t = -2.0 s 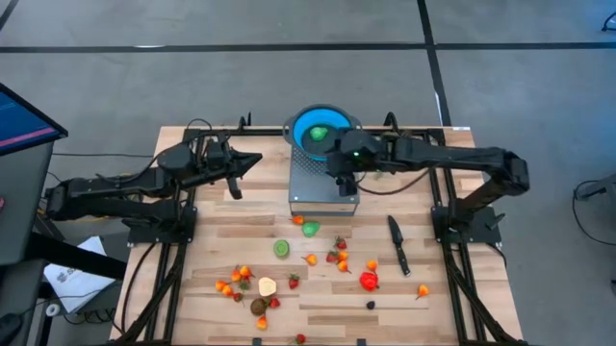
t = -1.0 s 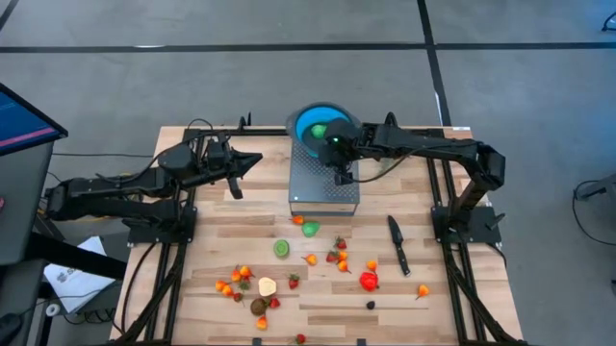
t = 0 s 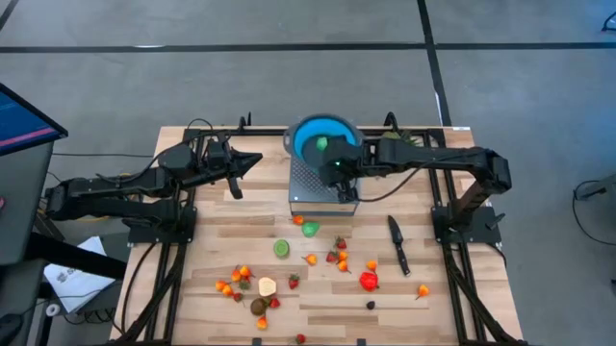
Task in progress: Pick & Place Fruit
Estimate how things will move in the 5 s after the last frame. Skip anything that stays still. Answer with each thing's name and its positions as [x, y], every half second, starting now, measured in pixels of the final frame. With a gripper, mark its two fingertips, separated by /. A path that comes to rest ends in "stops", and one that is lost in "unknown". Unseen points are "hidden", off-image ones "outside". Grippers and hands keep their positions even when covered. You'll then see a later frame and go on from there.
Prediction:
blue and gray colander: [323, 142] [325, 163] [325, 165] stops
green pear: [325, 143] [329, 162] [330, 164] stops
robot's left gripper: [263, 154]/[263, 154] [263, 154]/[263, 155] [263, 155]/[263, 155] [263, 154]/[263, 155] [263, 154]/[263, 155] [263, 155]/[263, 155] [264, 158]/[264, 158] [265, 161]/[265, 161] [268, 167]/[268, 167] [282, 199]/[282, 199] [284, 214]/[284, 214]
robot's right gripper: [327, 173]/[327, 172] [328, 191]/[328, 191] [326, 197]/[326, 197] [327, 205]/[325, 192] [336, 203]/[334, 183] [360, 215]/[360, 213] [367, 225]/[367, 225] [366, 224]/[366, 224] [359, 211]/[359, 211] [355, 215]/[355, 215] [355, 217]/[355, 217]

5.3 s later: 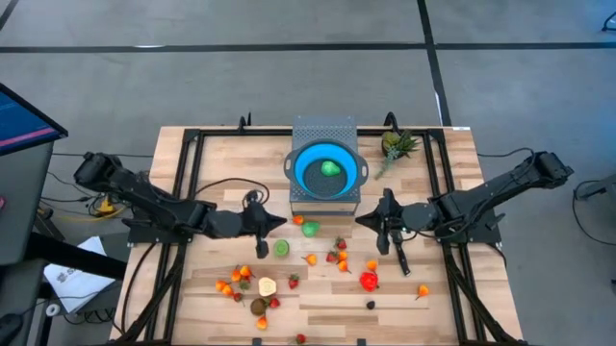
robot's left gripper: [287, 221]/[287, 221] [287, 234]/[287, 235] [288, 228]/[289, 236] [289, 234]/[288, 258] [281, 235]/[282, 256] [285, 241]/[285, 261] [286, 236]/[287, 256] [283, 237]/[284, 256] [283, 240]/[284, 259] stops

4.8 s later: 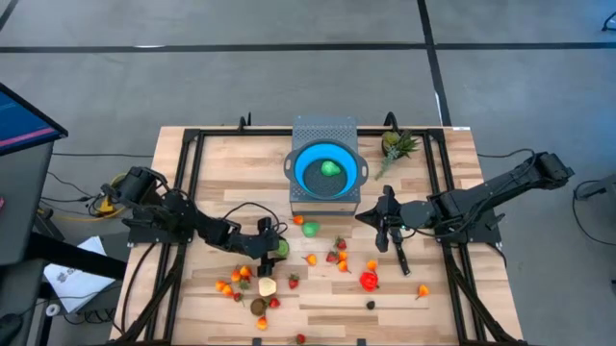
green lime half: [281, 248] [282, 249] [283, 248] [284, 247] [281, 226] [290, 203] [308, 183] [325, 162] [325, 161] [321, 183] [316, 183]
robot's left gripper: [285, 242]/[286, 259] [286, 243]/[286, 258] [286, 243]/[287, 258] [288, 243]/[289, 257] [290, 222]/[291, 236] [287, 183]/[290, 198] [312, 161]/[316, 176] [330, 155]/[335, 169] [329, 154]/[336, 168] [331, 157]/[335, 167] [325, 167]/[326, 169]

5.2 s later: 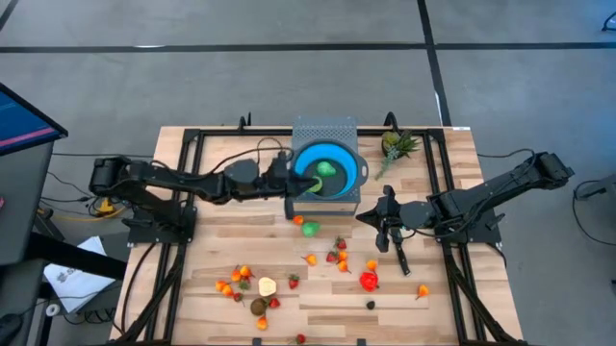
robot's left gripper: [319, 183]/[319, 183] [299, 201]/[299, 201] [290, 202]/[290, 202] [290, 203]/[290, 203] [284, 226]/[284, 226] [282, 252]/[282, 252] [281, 266]/[281, 266] [257, 270]/[257, 270] [254, 267]/[255, 270] [251, 265]/[252, 282] [250, 263]/[252, 283]

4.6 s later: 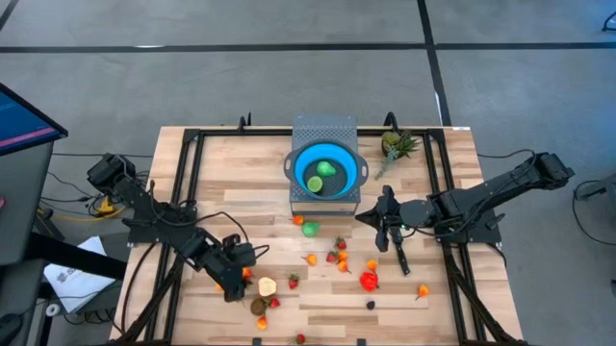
small orange fruit: [244, 271] [244, 271] [244, 271] [244, 269] [244, 266] [244, 265] [244, 265] [244, 266] [250, 265] [266, 251] [282, 211]
robot's left gripper: [250, 265]/[252, 284] [248, 261]/[250, 281] [242, 254]/[244, 272] [243, 254]/[244, 272] [245, 255]/[246, 271] [246, 259]/[247, 270] [247, 262]/[247, 271] [246, 264]/[247, 272] [253, 262]/[254, 269] [269, 249]/[269, 257] [286, 203]/[288, 210]

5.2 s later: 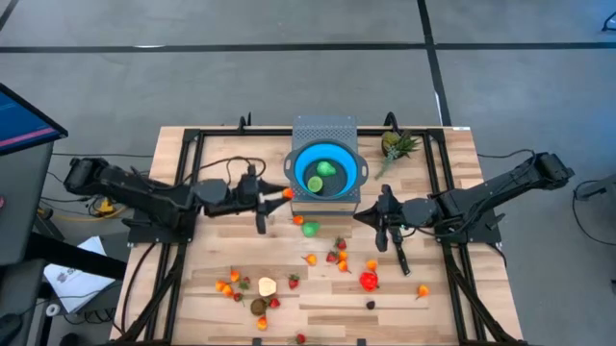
small orange fruit: [288, 193] [300, 181] [309, 172] stops
robot's left gripper: [289, 188]/[291, 196] [307, 169]/[310, 176] [309, 166]/[313, 176] [309, 166]/[313, 177] [313, 193]/[313, 194] [309, 234]/[309, 234] [291, 272]/[291, 272] [275, 283]/[275, 283] [270, 288]/[270, 288] [262, 300]/[262, 301] [252, 305]/[252, 305]

